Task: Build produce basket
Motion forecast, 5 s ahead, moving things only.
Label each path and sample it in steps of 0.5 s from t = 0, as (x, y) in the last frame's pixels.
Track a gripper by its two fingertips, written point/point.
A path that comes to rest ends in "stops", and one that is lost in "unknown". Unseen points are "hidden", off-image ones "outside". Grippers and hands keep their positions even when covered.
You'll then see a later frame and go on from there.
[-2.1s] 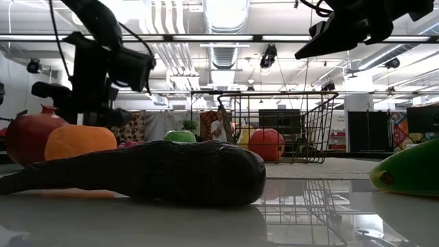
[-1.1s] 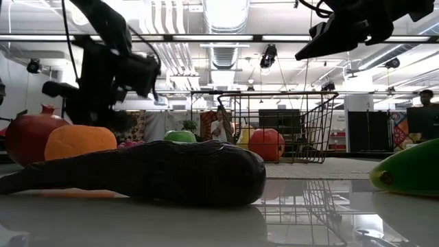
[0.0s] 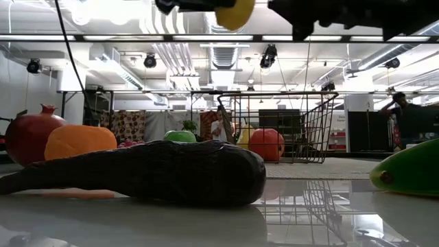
yellow lemon: (235, 10) (248, 10) (249, 8) (268, 71) (292, 111) (292, 147) (288, 150) stops
robot's left gripper: (229, 5)/(233, 1) (240, 6)/(246, 3) (240, 6)/outside (219, 14)/(227, 8) (214, 21)/(222, 15) (212, 18)/(222, 12) (203, 46)/(214, 35) (181, 69)/(193, 56) (82, 93)/(63, 90) (59, 101)/(39, 100) (56, 89)/(35, 80)
robot's right gripper: outside/(269, 3) outside/(246, 4) outside (263, 62)/(262, 65) (282, 106)/(288, 106) (279, 113)/(287, 112) (279, 81)/(285, 83) (284, 47)/(285, 52) (288, 49)/(287, 53) (289, 56)/(289, 61) (287, 53)/(287, 58)

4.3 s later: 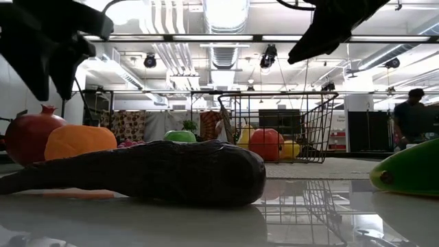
dark red pomegranate: (38, 139) (38, 139) (38, 139) (38, 139) (42, 139) (68, 122) (128, 80) (189, 38) (238, 59) (287, 80) (295, 115)
robot's left gripper: (63, 103)/(41, 102) (57, 90)/(38, 83) (53, 92)/(23, 77) (51, 116)/(13, 118) (48, 132)/(17, 138) (49, 129)/(24, 134) (102, 64)/(93, 53) (180, 39)/(184, 27) (246, 51)/(255, 42) (272, 80)/(285, 73) (280, 112)/(294, 109)
robot's right gripper: (289, 57)/(289, 61) (287, 53)/(287, 58) (287, 55)/(287, 60) (289, 59)/(289, 63) (289, 59)/(289, 63) (289, 59)/(289, 63) (297, 65)/(296, 69) (317, 59)/(313, 63) (333, 18)/(322, 25) (349, 16)/(337, 22) (350, 17)/(339, 22)

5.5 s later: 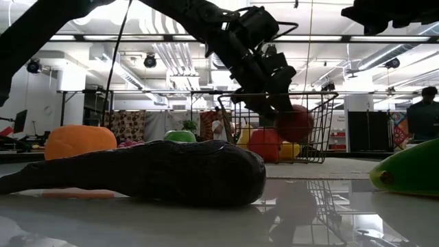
dark red pomegranate: (294, 124) (289, 134) (286, 143) (286, 143) (286, 143) (286, 143) (286, 143) (286, 143) (287, 143) (290, 141) (292, 141)
red apple: (265, 145) (261, 145) (257, 145) stops
robot's left gripper: (279, 121)/(293, 119) (278, 121)/(294, 119) (276, 77)/(290, 70) (267, 12)/outside (226, 1)/outside (211, 7)/(214, 2) (211, 8)/(214, 3) (211, 8)/(214, 3) (211, 10)/(214, 5) stops
robot's right gripper: (349, 17)/(338, 23) (349, 18)/(338, 23) (347, 20)/(338, 26) (318, 37)/(318, 37) (285, 60)/(285, 60) (274, 104)/(274, 104) (282, 131)/(282, 131) (280, 117)/(280, 117) (277, 134)/(277, 134) (283, 125)/(283, 125) (283, 122)/(283, 122)

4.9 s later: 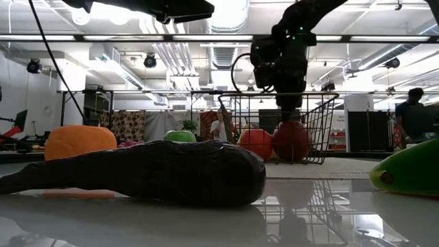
robot's left gripper: (211, 11)/(213, 7) (211, 11)/(213, 7) (211, 12)/(213, 7) (211, 12)/(213, 8) (210, 27)/(215, 23) (189, 83)/(195, 85) (184, 123)/(188, 125) (183, 119)/(187, 121) (178, 125)/(182, 128) (175, 130)/(180, 134) (176, 129)/(182, 133)
robot's right gripper: (284, 123)/(284, 123) (278, 121)/(278, 121) (273, 113)/(273, 113) (277, 85)/(277, 85) (282, 46)/(282, 46) (289, 38)/(289, 38) (292, 45)/(292, 45) stops

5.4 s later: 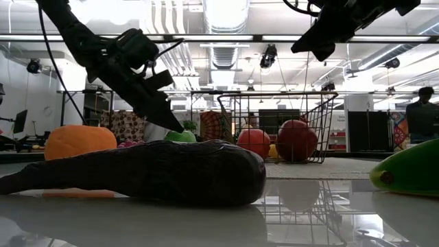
green apple: (180, 145) (180, 144) (187, 145) (185, 116) (196, 80) (217, 65) (228, 61) (231, 58) (233, 63) (256, 92) (274, 119)
robot's left gripper: (176, 129)/(183, 132) (176, 137)/(184, 140) (181, 141)/(189, 143) (175, 125)/(181, 126) (188, 64)/(193, 55) (213, 63)/(220, 55) (220, 56)/(228, 48) (224, 49)/(232, 39) (225, 45)/(234, 35) (218, 23)/(225, 13) (220, 21)/(228, 10)
robot's right gripper: (293, 48)/(293, 48) (293, 48)/(293, 48) (293, 48)/(293, 48) (289, 43)/(289, 43) (256, 30)/(255, 36) (230, 26)/(229, 32) (221, 38)/(221, 42) (221, 40)/(221, 40) (223, 42)/(223, 42) (249, 58)/(249, 58) (267, 104)/(267, 104)

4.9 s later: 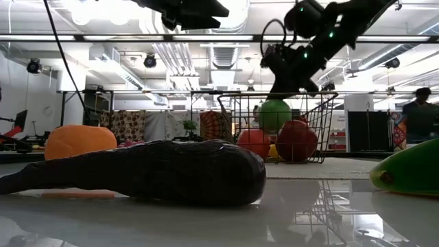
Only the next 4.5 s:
green apple: (275, 116) (271, 132) (280, 143) stops
orange: (81, 150) (81, 150) (81, 150) (81, 150) (81, 150) (81, 150) (81, 150) (112, 118) (175, 115) (194, 145)
robot's left gripper: (220, 22)/(228, 11) (220, 22)/(228, 11) (220, 23)/(228, 12) (214, 43)/(221, 29) (173, 65)/(173, 41) (93, 122)/(68, 109) (89, 141)/(61, 140) (94, 133)/(76, 130) (179, 43)/(173, 34) (182, 83)/(178, 81)
robot's right gripper: (267, 100)/(267, 100) (262, 117)/(262, 117) (260, 116)/(264, 117) (271, 71)/(273, 72) (294, 37)/(293, 39) (292, 44)/(291, 46) (292, 46)/(291, 48) (293, 48)/(292, 50) (276, 35)/(272, 44) (267, 47)/(260, 61)

